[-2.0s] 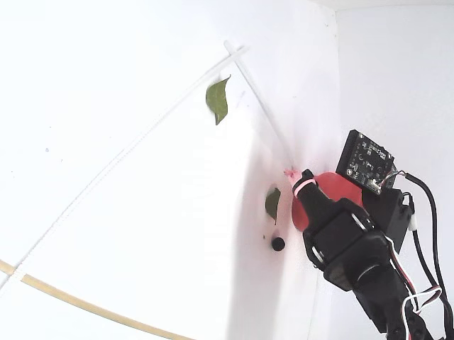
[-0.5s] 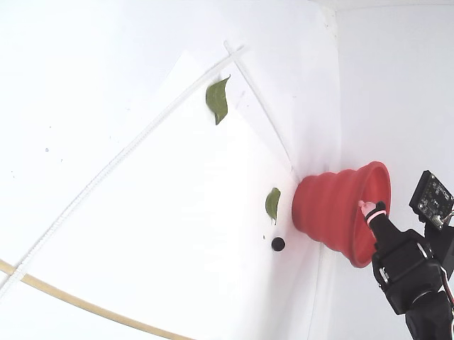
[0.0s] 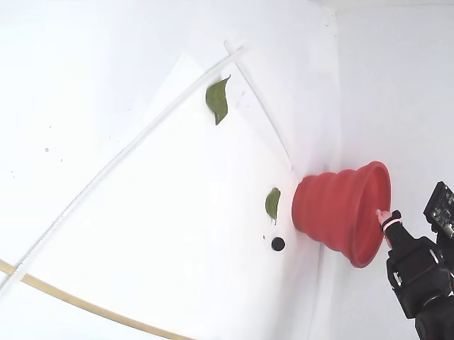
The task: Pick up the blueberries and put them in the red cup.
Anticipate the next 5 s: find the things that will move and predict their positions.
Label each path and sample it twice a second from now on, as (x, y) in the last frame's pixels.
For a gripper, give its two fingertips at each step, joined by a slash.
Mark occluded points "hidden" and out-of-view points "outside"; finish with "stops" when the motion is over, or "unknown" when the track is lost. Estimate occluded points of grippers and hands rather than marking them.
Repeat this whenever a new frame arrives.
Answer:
pink-tipped black gripper: (379, 212)/(387, 231) (381, 220)/(388, 238) (383, 225)/(390, 244) (382, 225)/(390, 245) (380, 231)/(388, 251) (370, 245)/(379, 265) (354, 257)/(363, 277) (328, 267)/(339, 286) (308, 269)/(319, 286) (292, 263)/(303, 280) (284, 254)/(293, 271)

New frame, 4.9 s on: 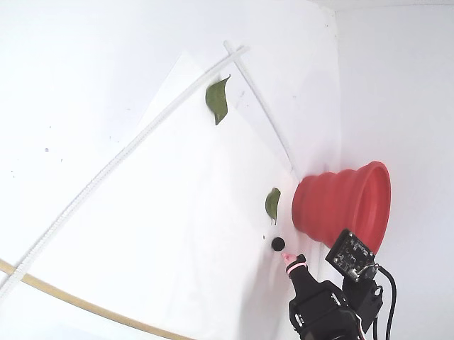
pink-tipped black gripper: (284, 256)/(294, 273) (280, 248)/(290, 266) (278, 240)/(287, 258) (280, 233)/(287, 251) (279, 232)/(287, 251) (283, 237)/(292, 255) (270, 242)/(279, 259) (270, 236)/(279, 253) (270, 229)/(279, 247) stops

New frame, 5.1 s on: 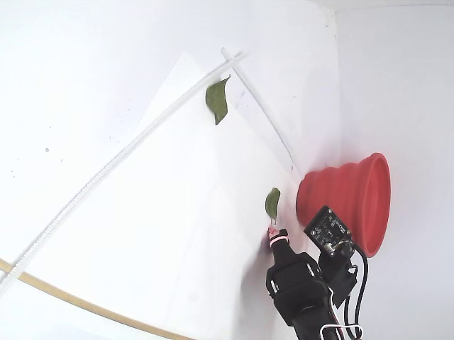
blueberry: hidden hidden hidden hidden (340, 253) (350, 250) (368, 245) (385, 239) (386, 236) (388, 231) hidden
pink-tipped black gripper: (271, 229)/(279, 246) (268, 236)/(278, 252) (284, 238)/(294, 255) (305, 238)/(314, 256) (325, 237)/(334, 258) (345, 234)/(352, 257) (363, 228)/(370, 253) (381, 221)/(385, 248) (382, 219)/(386, 245) (384, 214)/(387, 239) (386, 205)/(389, 231)

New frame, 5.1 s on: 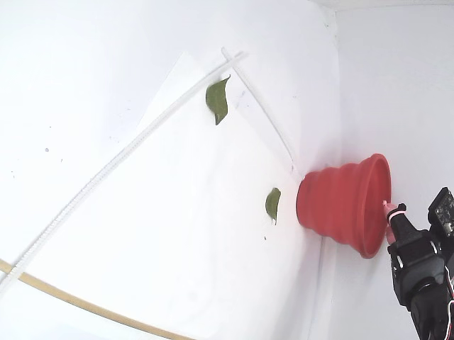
pink-tipped black gripper: (386, 203)/(389, 229) (392, 201)/(396, 228) (400, 200)/(401, 228) (406, 201)/(404, 231) (414, 210)/(406, 242) (421, 219)/(409, 252) (430, 236)/(412, 271) (439, 253)/(416, 289) (451, 273)/(423, 309) (453, 323)/(426, 339) outside

